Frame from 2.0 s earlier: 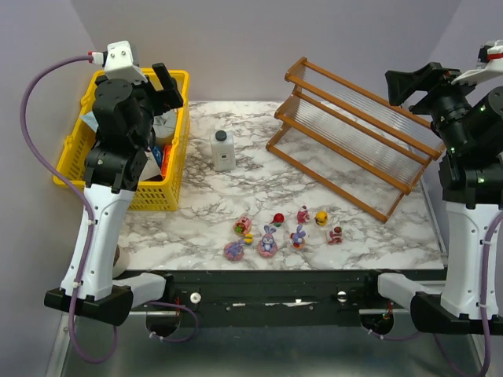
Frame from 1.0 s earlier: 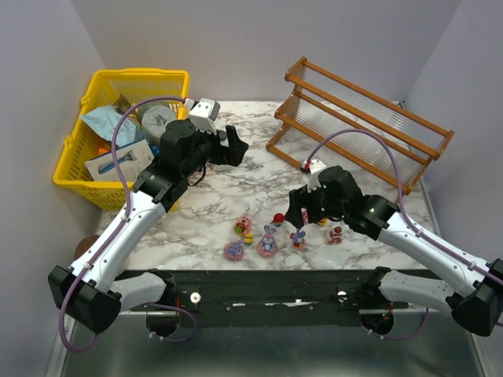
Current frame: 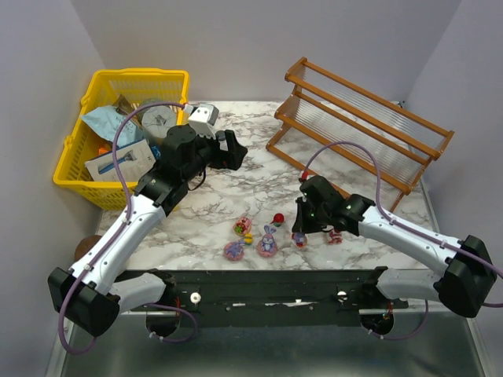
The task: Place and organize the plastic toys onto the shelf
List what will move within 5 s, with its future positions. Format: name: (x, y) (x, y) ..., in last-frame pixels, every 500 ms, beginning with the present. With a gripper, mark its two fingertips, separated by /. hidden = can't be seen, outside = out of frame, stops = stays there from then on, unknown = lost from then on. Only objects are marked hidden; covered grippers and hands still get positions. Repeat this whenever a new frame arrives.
small purple bunny in orange cup: (299, 238) (304, 209) (309, 194) (309, 192) (306, 192) (306, 192) (298, 183) (292, 185) (293, 181) (293, 175) (296, 163)
robot's left gripper: (221, 143)/(247, 149) (233, 157)/(257, 165) (281, 188)/(297, 209) (299, 185)/(315, 208) (307, 190)/(315, 203) (310, 192)/(317, 207) (309, 185)/(311, 203) (305, 187)/(302, 204) (306, 182)/(304, 198) (305, 176)/(305, 193) (296, 154)/(303, 183)
robot's right gripper: (296, 229)/(296, 229) (303, 198)/(303, 198) (315, 175)/(315, 175) (309, 182)/(309, 182) (305, 182)/(305, 182) (301, 163)/(319, 169) (307, 161)/(323, 147) (293, 168)/(300, 147) (291, 164)/(292, 162) (292, 155)/(292, 155) (305, 141)/(305, 141)

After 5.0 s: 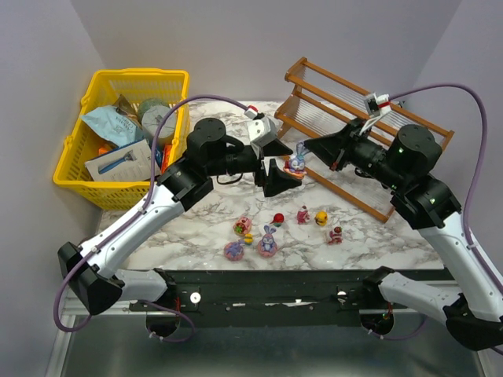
small purple bunny in orange cup: (296, 163) (335, 160) (360, 160) (352, 150) (339, 135) (338, 132) (344, 135) (347, 135) stops
robot's left gripper: (294, 153)/(302, 181) (272, 144)/(289, 169) (272, 147)/(288, 172) (273, 150)/(290, 174) (271, 149)/(288, 169) (270, 149)/(287, 168) stops
robot's right gripper: (306, 141)/(306, 141) (346, 141)/(346, 141) (380, 145)/(380, 145) (353, 136)/(353, 136) (342, 116)/(342, 116) (348, 119)/(348, 119) (355, 123)/(355, 123) (357, 122)/(357, 122) (357, 122)/(360, 122) (356, 122)/(364, 121) (361, 123)/(372, 122)

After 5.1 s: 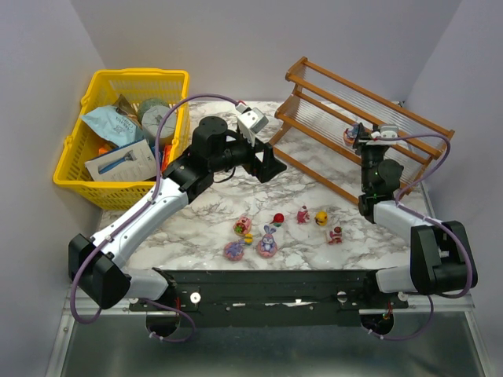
robot's left gripper: (269, 148)/(286, 166) (269, 149)/(286, 166) (268, 151)/(286, 168) (268, 151)/(286, 169) (268, 154)/(285, 170) (266, 157)/(283, 173) (265, 157)/(282, 174) (263, 159)/(280, 176) (261, 159)/(279, 175) (261, 159)/(279, 175) (267, 152)/(286, 167)
robot's right gripper: (362, 122)/(374, 122) (364, 122)/(377, 123) (363, 123)/(377, 125) (363, 121)/(376, 124) (363, 124)/(375, 128) (362, 123)/(377, 128) (361, 123)/(376, 128) (359, 146)/(359, 146) (357, 148)/(357, 148) stops

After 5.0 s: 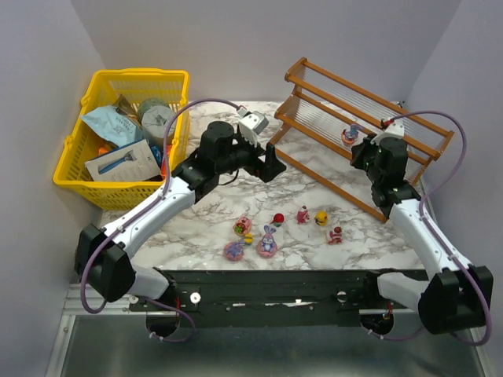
upright purple bunny on pink base: (267, 243) (267, 243) (267, 243) (267, 243) (268, 242) (268, 242) (271, 218) (277, 159) (293, 129) (300, 121) (303, 115)
robot's left gripper: (267, 152)/(286, 167) (294, 147)/(315, 161) (259, 184)/(282, 195) (256, 218)/(278, 229) (261, 233)/(278, 240) (266, 233)/(276, 237) (270, 224)/(278, 228) (277, 147)/(285, 150) (295, 112)/(302, 116) (299, 108)/(306, 112) (301, 103)/(308, 107)
robot's right gripper: (355, 147)/(355, 147) (357, 153)/(376, 161) (332, 185)/(351, 190) (330, 188)/(349, 193) (332, 191)/(351, 197) (334, 192)/(353, 198) (338, 190)/(357, 196) (345, 175)/(365, 182) (360, 166)/(381, 174) (365, 167)/(386, 176) (367, 170)/(388, 178)

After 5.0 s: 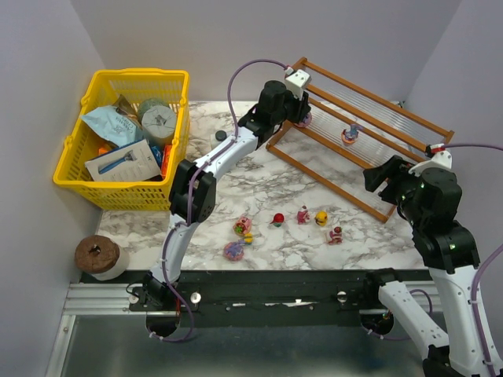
robot's left gripper: (301, 103)/(308, 107) (302, 102)/(309, 106) (300, 103)/(310, 109) (296, 105)/(311, 114) (293, 108)/(310, 117) (294, 109)/(308, 116) (288, 108)/(301, 114) (285, 108)/(301, 116) (264, 96)/(290, 107) (211, 104)/(242, 110) (194, 115)/(225, 119)
robot's right gripper: (367, 170)/(388, 178) (366, 171)/(387, 180) (365, 171)/(386, 180) (365, 171)/(386, 180) (365, 173)/(386, 182) (365, 174)/(385, 182) (365, 174)/(385, 183) (364, 174)/(385, 183) (328, 175)/(346, 175) (255, 238)/(261, 219) (237, 250)/(238, 230)

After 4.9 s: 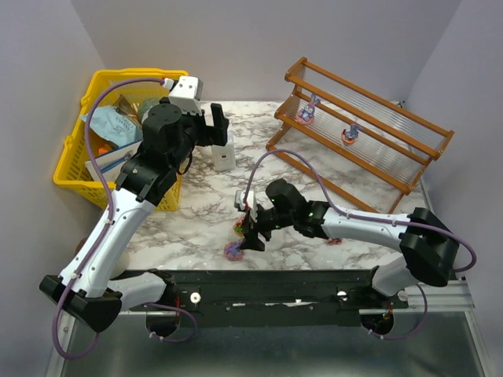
purple figure lying on pink donut: (234, 250) (234, 250) (228, 251) (229, 219) (272, 192) hidden hidden (381, 157) hidden hidden hidden
robot's left gripper: (196, 115)/(227, 120) (192, 117)/(222, 122) (194, 120)/(223, 125) (187, 117)/(218, 120) (189, 112)/(219, 115) (199, 117)/(228, 121) (202, 120)/(230, 124) (208, 123)/(235, 127) (213, 123)/(239, 127) (216, 125)/(241, 129) (218, 123)/(244, 127)
robot's right gripper: (239, 248)/(240, 228) (236, 249)/(236, 239) (231, 241)/(231, 241) (230, 220)/(230, 220) (286, 183)/(286, 183) (363, 166)/(363, 166) (385, 149)/(385, 149) (389, 154)/(389, 154) (391, 160)/(391, 160) (396, 160)/(396, 160) (395, 161)/(396, 161)

